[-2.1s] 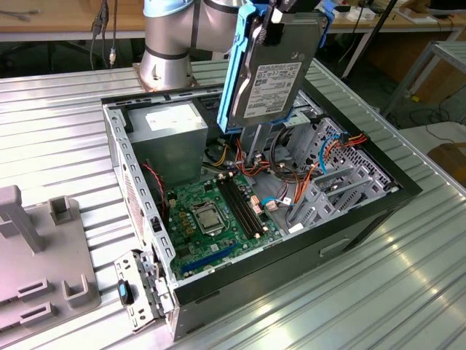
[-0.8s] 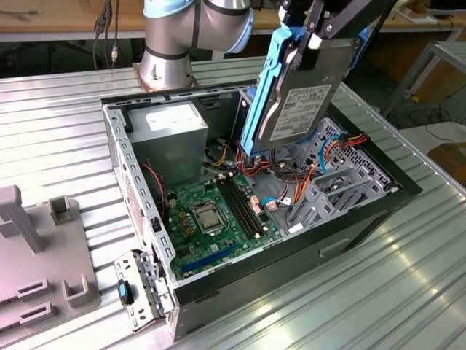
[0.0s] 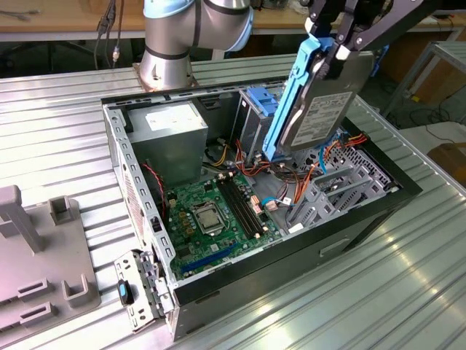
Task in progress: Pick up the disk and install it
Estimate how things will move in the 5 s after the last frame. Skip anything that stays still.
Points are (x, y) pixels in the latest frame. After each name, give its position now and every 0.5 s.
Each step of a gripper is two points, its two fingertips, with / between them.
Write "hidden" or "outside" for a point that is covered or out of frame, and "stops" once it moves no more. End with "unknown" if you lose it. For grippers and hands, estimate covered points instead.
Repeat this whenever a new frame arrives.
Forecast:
hard disk in blue caddy: (321, 96) (335, 97) (344, 98) (351, 99) (354, 100) (357, 100) (360, 100) (363, 102) (366, 107) (368, 112) (370, 118)
gripper: (318, 61)/(334, 76) (332, 63)/(348, 76) (342, 63)/(358, 77) (350, 65)/(366, 78) (355, 65)/(370, 78) (357, 66)/(373, 79) (361, 66)/(377, 79) (364, 67)/(380, 80) (372, 72)/(388, 85) (377, 78)/(394, 91) (376, 85)/(392, 98)

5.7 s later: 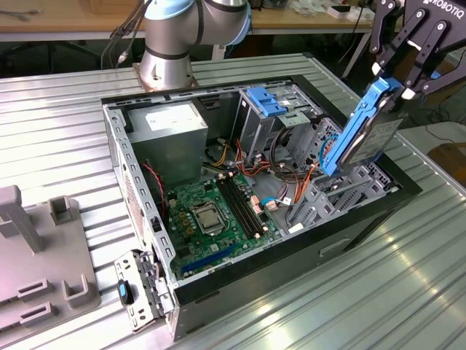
hard disk in blue caddy: (373, 126) (372, 129) (371, 131) (369, 134) (367, 137) (365, 140) (364, 142) stops
gripper: (376, 94)/(391, 108) (375, 97)/(390, 110) (373, 100)/(388, 113) (370, 104)/(386, 117) (368, 107)/(383, 120) (366, 110)/(381, 123) (365, 112)/(379, 125) (363, 114)/(378, 127) (362, 116)/(376, 129) stops

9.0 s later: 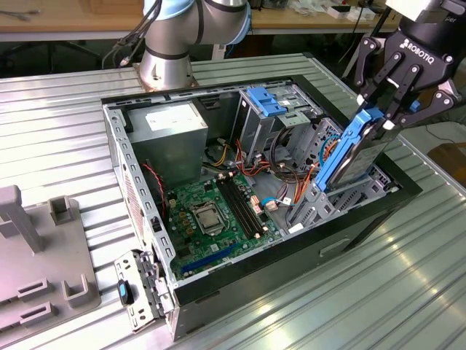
hard disk in blue caddy: (360, 149) (360, 150) (359, 152) (358, 154) (358, 155) (358, 155) (358, 155) (357, 156) (356, 157) stops
gripper: (361, 121)/(375, 134) (361, 122)/(374, 135) (360, 124)/(373, 137) (359, 126)/(373, 138) (359, 126)/(373, 139) (360, 126)/(373, 139) (359, 126)/(373, 139) (359, 127)/(372, 140) (358, 128)/(371, 141) stops

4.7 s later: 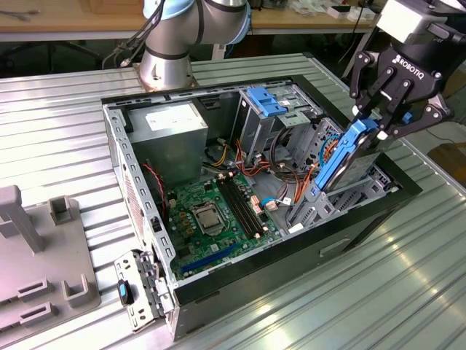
hard disk in blue caddy: (355, 159) (355, 160) (354, 161) (353, 162) (352, 163) (352, 164) (351, 165) (350, 166) (350, 167) stops
gripper: (357, 130)/(370, 143) (356, 131)/(369, 144) (355, 132)/(368, 145) (354, 133)/(367, 146) (353, 135)/(366, 148) (352, 136)/(365, 149) (352, 138)/(364, 150) (351, 139)/(363, 151) (350, 140)/(362, 153) (349, 141)/(362, 154) (348, 143)/(360, 156)

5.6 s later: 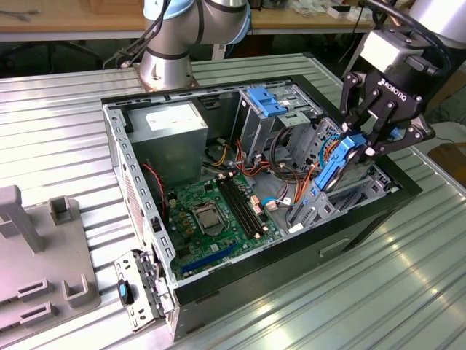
hard disk in blue caddy: (347, 171) (346, 172) (345, 173) (345, 174) (344, 175) (344, 176) (343, 177) (343, 178) (343, 179) (338, 186) (330, 198)
gripper: (347, 145)/(359, 157) (346, 146)/(358, 159) (345, 148)/(357, 160) (344, 149)/(356, 161) (343, 150)/(355, 162) (343, 151)/(354, 164) stops

